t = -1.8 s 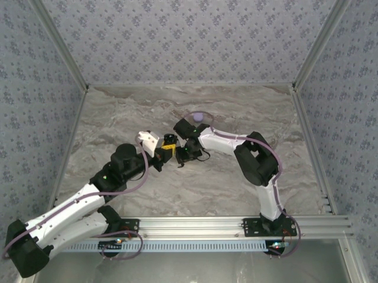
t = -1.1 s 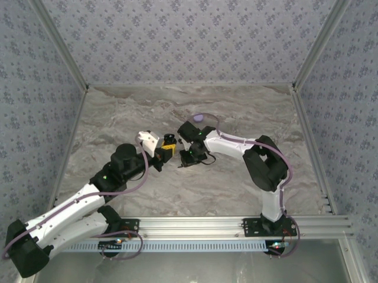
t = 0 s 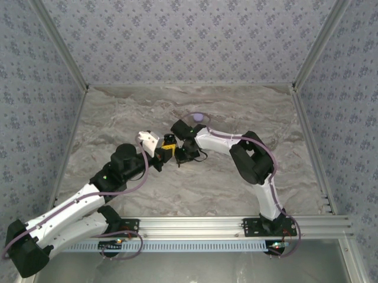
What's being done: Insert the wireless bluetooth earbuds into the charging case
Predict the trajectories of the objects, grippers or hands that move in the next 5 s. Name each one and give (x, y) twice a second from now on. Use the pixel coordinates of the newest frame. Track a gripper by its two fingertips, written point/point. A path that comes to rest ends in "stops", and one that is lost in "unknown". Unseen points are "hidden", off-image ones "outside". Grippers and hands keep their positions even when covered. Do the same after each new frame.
robot's right gripper: (180, 162)/(182, 161) (178, 161)/(181, 160) (174, 160)/(181, 158) (174, 162)/(180, 160) (176, 163)/(180, 162) (182, 162)/(185, 161) (200, 162)/(204, 160) (196, 162)/(205, 159) (197, 160)/(204, 159) stops

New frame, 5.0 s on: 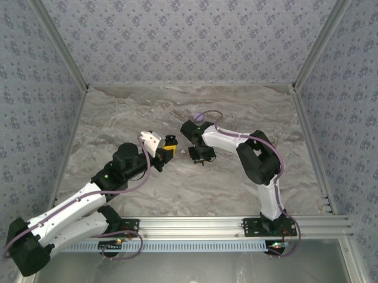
black round charging case: (171, 140) (172, 141) (175, 140) (179, 141) (182, 142) (185, 141) (187, 139) (188, 136) stops
robot's left gripper: (172, 144)/(174, 146) (173, 145)/(175, 147) (176, 144)/(179, 146) (178, 146)/(180, 147) (183, 146)/(185, 147) (187, 145)/(190, 147) (190, 143)/(192, 144) (192, 138)/(194, 139) stops
robot's right gripper: (199, 161)/(204, 160) (201, 161)/(204, 160) (203, 154)/(206, 153) (202, 142)/(205, 142) (199, 134)/(202, 134) (194, 126)/(197, 125) (190, 126)/(193, 125) (188, 126)/(191, 125) stops

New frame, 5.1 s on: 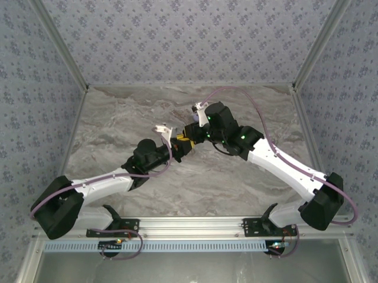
robot's right gripper: (186, 129)/(189, 128) (186, 130)/(189, 129) (187, 131)/(189, 130) (187, 132)/(191, 131) (187, 133)/(192, 131) (186, 135)/(194, 132) (186, 135)/(195, 132) (185, 135)/(195, 132) (187, 132)/(197, 129) (203, 126)/(209, 124) (199, 133)/(202, 132)

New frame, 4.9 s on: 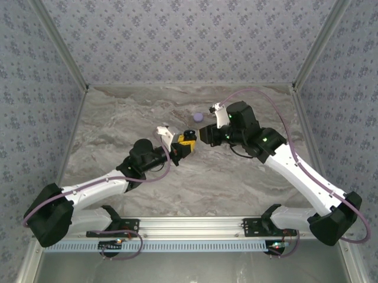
black round charging case: (190, 136) (190, 136) (190, 137) (191, 138) (193, 139) (196, 140) (198, 143) (199, 145) (197, 142) (192, 132) (194, 131)
black earbud: (192, 137) hidden hidden hidden hidden (199, 143) (201, 145) hidden hidden hidden hidden
robot's left gripper: (191, 139)/(194, 141) (192, 140)/(194, 142) (191, 140)/(194, 143) (192, 141)/(194, 143) (192, 141)/(194, 144) (197, 145)/(198, 147) (200, 147)/(201, 151) (201, 148)/(202, 151) (199, 145)/(201, 148) (193, 135)/(195, 136) (194, 138)/(197, 138)
robot's right gripper: (199, 133)/(203, 132) (197, 137)/(200, 135) (194, 140)/(197, 139) (189, 142)/(192, 141) (193, 136)/(200, 133) (209, 135)/(213, 134) (204, 138)/(206, 137) (201, 138)/(203, 138) (204, 138)/(206, 137) (221, 136)/(225, 135) (224, 139)/(228, 139)

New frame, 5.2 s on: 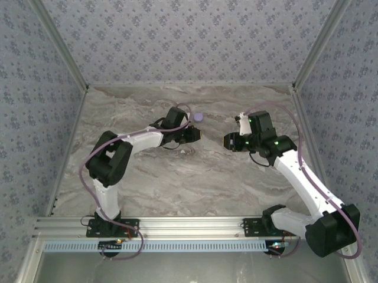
robot's left gripper: (197, 137)/(199, 137) (197, 136)/(200, 135) (197, 140)/(200, 139) (189, 139)/(198, 137) (167, 137)/(178, 136) (136, 142)/(150, 141) (108, 145)/(129, 142) (109, 140)/(131, 140) (113, 134)/(133, 135) (111, 138)/(131, 137) (109, 135)/(128, 134)
robot's right gripper: (224, 141)/(229, 141) (224, 142)/(229, 142) (224, 143)/(229, 143) (226, 144)/(232, 145) (241, 146)/(249, 147) (257, 148)/(265, 150) (264, 142)/(278, 146) (261, 140)/(275, 142) (259, 135)/(272, 136) (252, 137)/(268, 137) (250, 137)/(270, 137)

